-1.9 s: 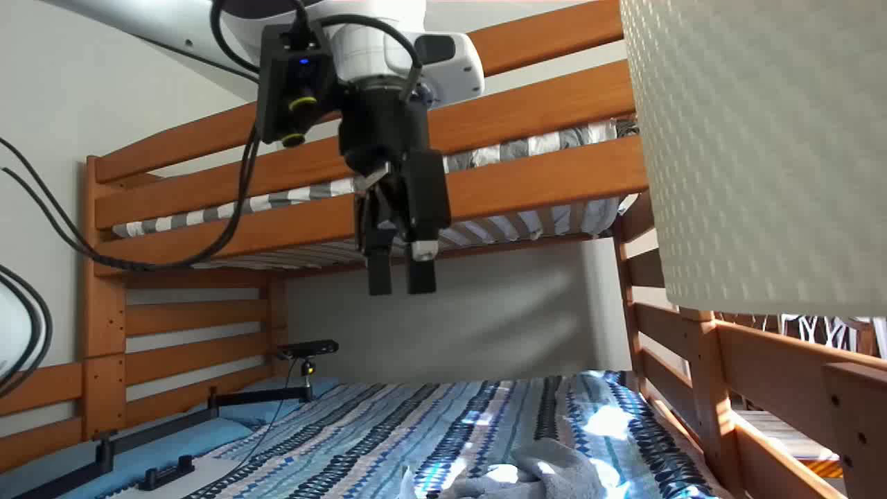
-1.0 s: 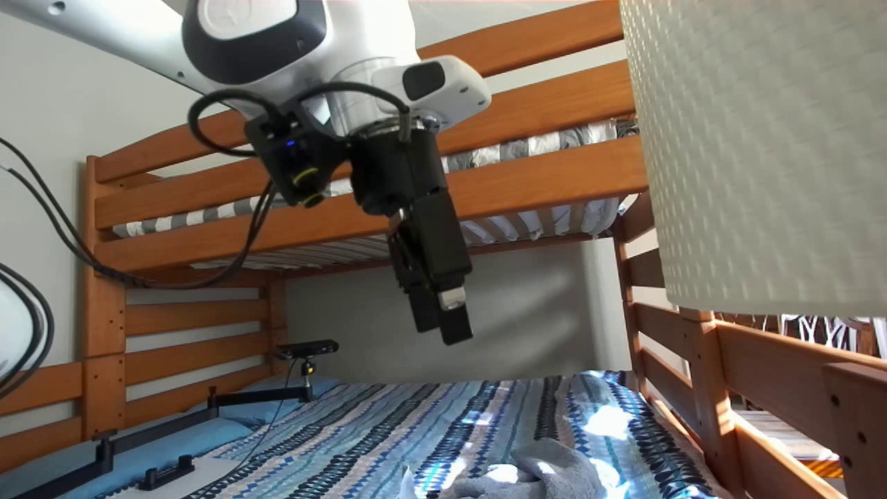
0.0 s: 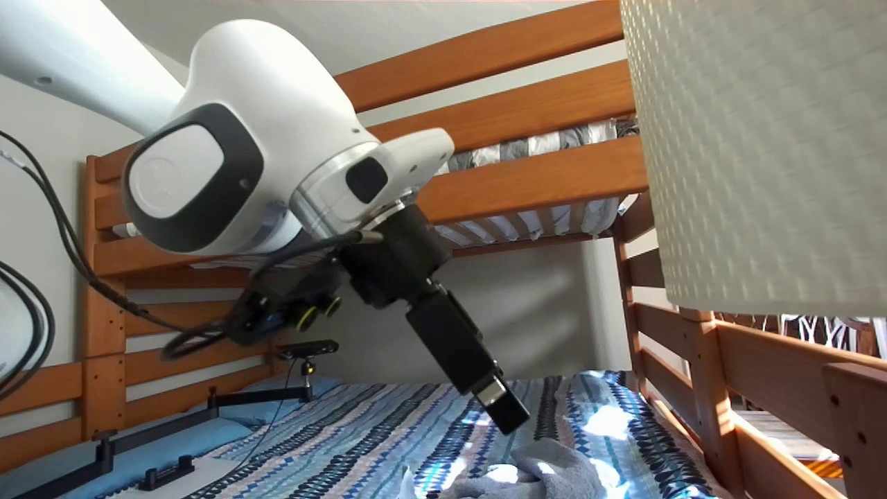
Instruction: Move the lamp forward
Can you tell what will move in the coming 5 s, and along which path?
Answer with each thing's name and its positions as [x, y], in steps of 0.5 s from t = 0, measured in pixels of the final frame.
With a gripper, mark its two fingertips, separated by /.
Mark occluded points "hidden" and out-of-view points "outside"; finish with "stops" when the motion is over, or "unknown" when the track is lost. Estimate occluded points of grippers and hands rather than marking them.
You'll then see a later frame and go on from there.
gripper: [517, 420]/[495, 380] [525, 430]/[502, 387] [592, 443]/[561, 391] [648, 454]/[609, 389] [766, 453]/[694, 380] outside/[779, 390] outside/[818, 377] outside/[853, 360] outside/[875, 422] outside/[884, 454] outside

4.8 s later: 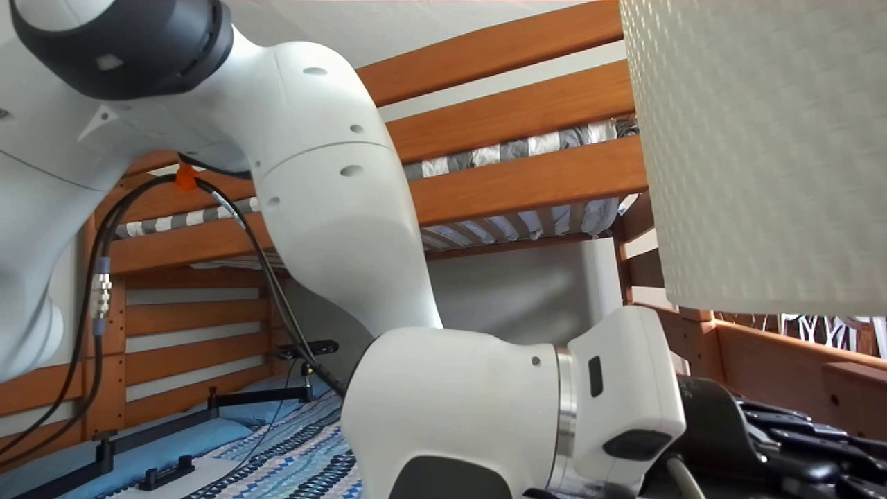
lamp with white woven shade: [818, 201] [818, 201] [809, 203] [800, 205] [767, 211] [740, 215] [717, 217] [698, 217] [681, 216] [675, 214] [669, 213]
gripper: outside outside outside outside outside/[877, 484] outside/[824, 484] outside/[790, 483] outside/[760, 483] [744, 492]/[725, 476] [736, 487]/[716, 472] [729, 482]/[709, 468]

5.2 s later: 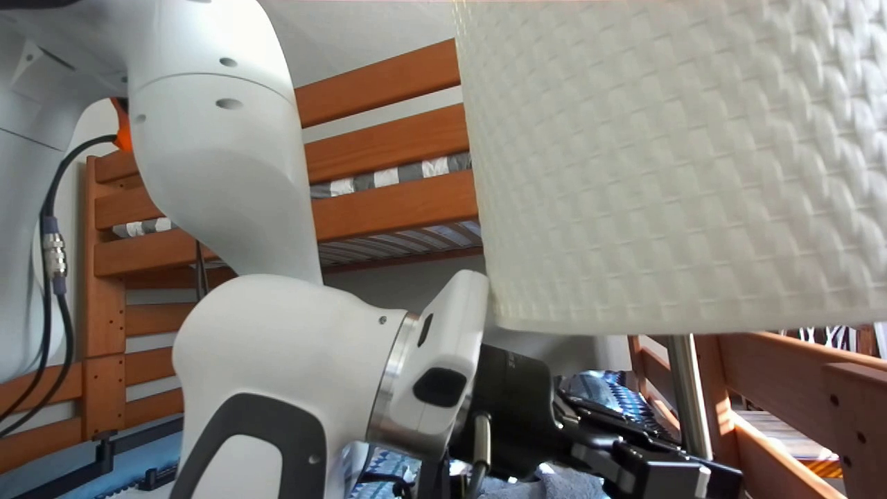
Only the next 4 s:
gripper: [729, 482]/[708, 468] outside/[677, 454] outside/[660, 464] outside outside outside outside outside [372, 497]/[393, 457]

